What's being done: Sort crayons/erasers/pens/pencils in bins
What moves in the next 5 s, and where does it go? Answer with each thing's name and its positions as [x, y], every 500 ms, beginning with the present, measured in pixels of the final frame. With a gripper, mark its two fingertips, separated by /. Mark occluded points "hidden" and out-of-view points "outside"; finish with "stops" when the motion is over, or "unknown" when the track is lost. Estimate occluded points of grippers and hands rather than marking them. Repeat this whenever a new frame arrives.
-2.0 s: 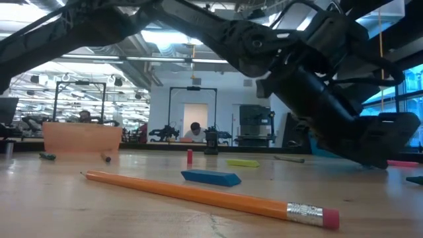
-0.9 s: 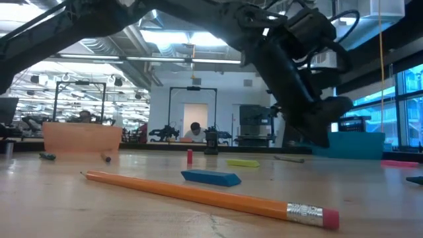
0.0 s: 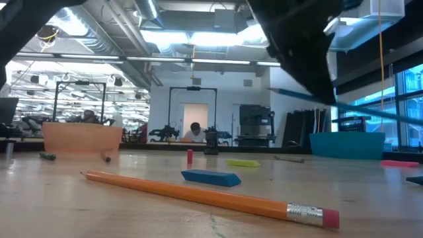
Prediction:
blue pencil: [350, 108] [364, 88] [365, 87] [372, 78] [380, 58] [385, 36] hidden hidden hidden hidden hidden
robot's left gripper: [327, 101]/[328, 101] [351, 85]/[352, 86] [353, 83]/[354, 83] [367, 73]/[367, 73] [356, 75]/[359, 77] [310, 97]/[310, 101] [303, 101]/[304, 105] [282, 113]/[282, 116] [303, 107]/[303, 108] [281, 70]/[280, 68] [249, 86]/[246, 84]
robot's right gripper: outside [408, 63]/[393, 77] [384, 75]/[371, 87] [404, 92]/[391, 102] [407, 88]/[405, 90] outside outside outside outside [391, 52]/[398, 57] [277, 86]/[282, 89]

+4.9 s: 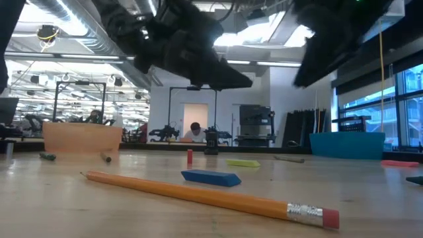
robot's left gripper: [252, 85]/[249, 83] [240, 85]/[237, 83] [231, 80]/[228, 78] [239, 58]/[237, 57] [251, 54]/[249, 53] [258, 67]/[257, 67] [250, 74]/[246, 72] [194, 105]/[179, 101] [133, 136]/[109, 133] [121, 136]/[93, 136] [107, 135]/[60, 140]
robot's right gripper: [293, 87]/[299, 88] [261, 88]/[263, 94] [253, 87]/[254, 92] [250, 81]/[251, 85] [259, 87]/[261, 91] [263, 92]/[263, 96] [262, 87]/[263, 94] [267, 75]/[271, 84] [278, 75]/[284, 83] [269, 78]/[275, 88] [226, 65]/[235, 74]

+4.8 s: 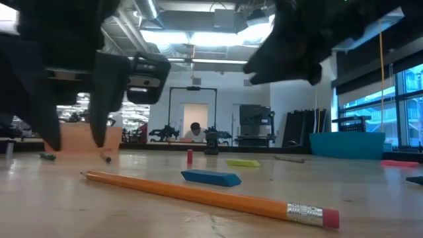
orange pencil with pink eraser tip: [211, 198] [211, 198] [211, 198] [211, 198] [211, 198] [214, 198] [224, 199] [234, 195] [237, 177] [239, 141] [245, 116]
robot's left gripper: [102, 142]/[68, 145] [116, 152]/[55, 165] [114, 162]/[56, 178] [144, 156]/[102, 168] [153, 174]/[119, 186] [150, 188]/[125, 196] [156, 189]/[137, 196] [160, 190]/[150, 194] [161, 183]/[161, 183] [170, 138]/[169, 138] [177, 127]/[177, 127]
robot's right gripper: [241, 72]/[248, 82] [215, 52]/[225, 62] [216, 56]/[227, 66] [219, 52]/[229, 63] [218, 51]/[229, 63] [218, 50]/[229, 63] [220, 50]/[231, 63] [223, 50]/[234, 64] [227, 49]/[237, 63] [223, 37]/[234, 53] [198, 47]/[210, 68]

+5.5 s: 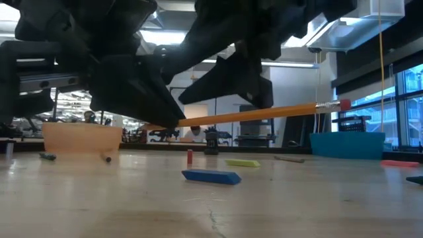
orange pencil with pink eraser tip: [245, 116] [249, 113] [251, 110] [253, 108] [261, 98] [266, 98] [205, 158] [131, 166] [58, 174] [33, 171] [12, 177]
robot's left gripper: [179, 125]/[179, 125] [182, 122]/[180, 122] [183, 120]/[182, 120] [185, 118]/[183, 118] [188, 111]/[187, 111] [186, 109]/[185, 109] [185, 107]/[184, 107] [164, 143]/[160, 145] [143, 163]/[123, 170] [54, 160]/[20, 158] [53, 174]/[23, 176]
robot's right gripper: [166, 74]/[180, 100] [160, 83]/[174, 110] [160, 79]/[173, 108] [160, 79]/[173, 107] [162, 71]/[175, 104] [164, 68]/[177, 102] [202, 113]/[215, 141] [209, 129]/[221, 145] [220, 144]/[230, 154] [221, 143]/[229, 153] [219, 145]/[224, 152]

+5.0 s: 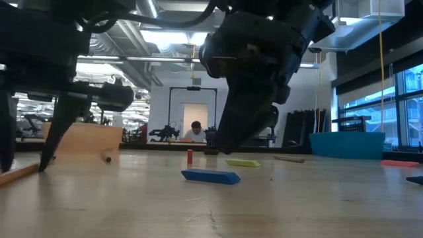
orange pencil with pink eraser tip: [12, 177] [143, 170] [209, 131] [229, 134] [216, 159] [198, 161] [198, 161] [200, 159] [203, 148] [218, 131] [227, 159]
blue eraser: [211, 177] [211, 177] [250, 172] [266, 170] stops
robot's left gripper: [53, 174]/[23, 176] [125, 175]/[123, 175] [200, 138]/[199, 138] [247, 95]/[247, 95] [231, 110]/[232, 110] [191, 79]/[191, 79] [170, 84]/[170, 84] [166, 90]/[166, 90] [167, 89]/[167, 89] [167, 88]/[167, 88] [170, 85]/[170, 85]
robot's right gripper: [219, 145]/[224, 152] [244, 142]/[245, 142] [273, 105]/[274, 110] [272, 99]/[274, 106] [265, 103]/[267, 108] [220, 124]/[214, 121] [208, 151]/[197, 148] [213, 169]/[205, 167] [214, 163]/[212, 163] [236, 125]/[235, 126] [247, 96]/[247, 96]

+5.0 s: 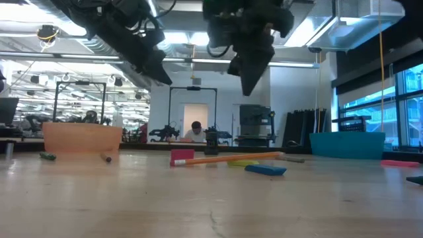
orange pencil with pink eraser tip: [227, 159] [227, 159] [227, 159] [227, 159] [227, 159] [229, 151] [262, 109] [380, 40] hidden hidden hidden
robot's left gripper: [170, 85]/[170, 85] [179, 77]/[179, 77] [178, 78]/[179, 78] [177, 79]/[179, 79] [177, 79]/[179, 79] [178, 78]/[179, 78] [178, 78]/[180, 78] [197, 71]/[198, 70] [198, 70]/[200, 69] [198, 70]/[199, 70] [197, 73]/[198, 72]
robot's right gripper: [247, 96]/[247, 96] [220, 120]/[220, 122] [196, 142]/[193, 143] [186, 163]/[182, 162] [210, 160]/[205, 161] [217, 165]/[217, 165] [245, 119]/[245, 119] [368, 55]/[368, 56] outside outside outside

